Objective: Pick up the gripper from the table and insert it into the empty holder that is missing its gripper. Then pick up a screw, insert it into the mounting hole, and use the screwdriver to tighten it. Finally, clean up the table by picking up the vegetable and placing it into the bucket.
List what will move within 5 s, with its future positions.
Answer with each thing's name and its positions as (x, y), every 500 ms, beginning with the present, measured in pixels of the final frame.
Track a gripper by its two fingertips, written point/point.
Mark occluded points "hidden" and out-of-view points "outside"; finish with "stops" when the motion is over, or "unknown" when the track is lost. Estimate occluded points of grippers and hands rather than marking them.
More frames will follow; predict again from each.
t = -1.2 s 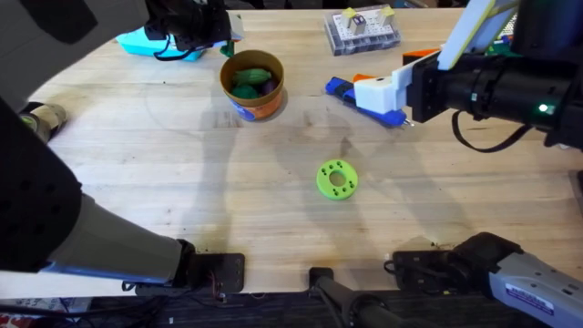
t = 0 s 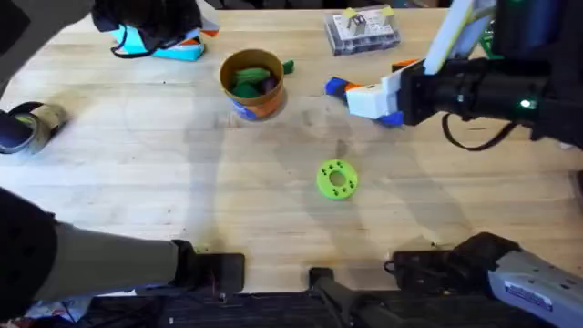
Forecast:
orange bucket with toy vegetables: (252, 85) (252, 85) (252, 85) (252, 86) (249, 95) (249, 97) (249, 97) (250, 100) stops
left gripper: (217, 34)/(199, 41) (231, 35)/(212, 40) (246, 37)/(224, 39) (257, 45)/(235, 45) (265, 52)/(241, 45) (273, 48)/(248, 32) (276, 48)/(250, 33) (272, 53)/(243, 54) (278, 58)/(250, 61) (292, 66)/(271, 64) (290, 67)/(280, 75)
right gripper: (346, 88)/(393, 68) (345, 90)/(390, 70) (344, 91)/(387, 72) (343, 92)/(385, 73) (339, 94)/(381, 77) stops

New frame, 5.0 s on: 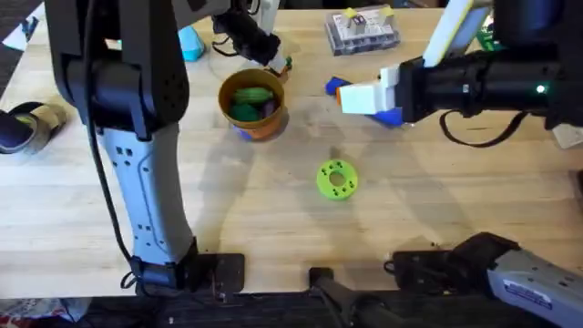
dark green toy vegetable bundle: (275, 67) (266, 37) (258, 7) (257, 48) (256, 92) (255, 102) stops
left gripper: (290, 67)/(280, 75) (281, 38)/(271, 39) (272, 9)/(263, 4) (267, 51)/(259, 43) (267, 94)/(259, 87) (266, 94)/(229, 62) (261, 108)/(209, 63) (251, 130)/(196, 81) (248, 139)/(191, 88) (246, 135)/(188, 89) (242, 129)/(183, 91)
right gripper: (336, 96)/(379, 80) (339, 93)/(383, 79) (343, 91)/(386, 77) (344, 90)/(387, 77) (345, 89)/(388, 77) (363, 96)/(408, 80) (381, 104)/(426, 87) (398, 111)/(443, 96) (404, 114)/(449, 100) stops

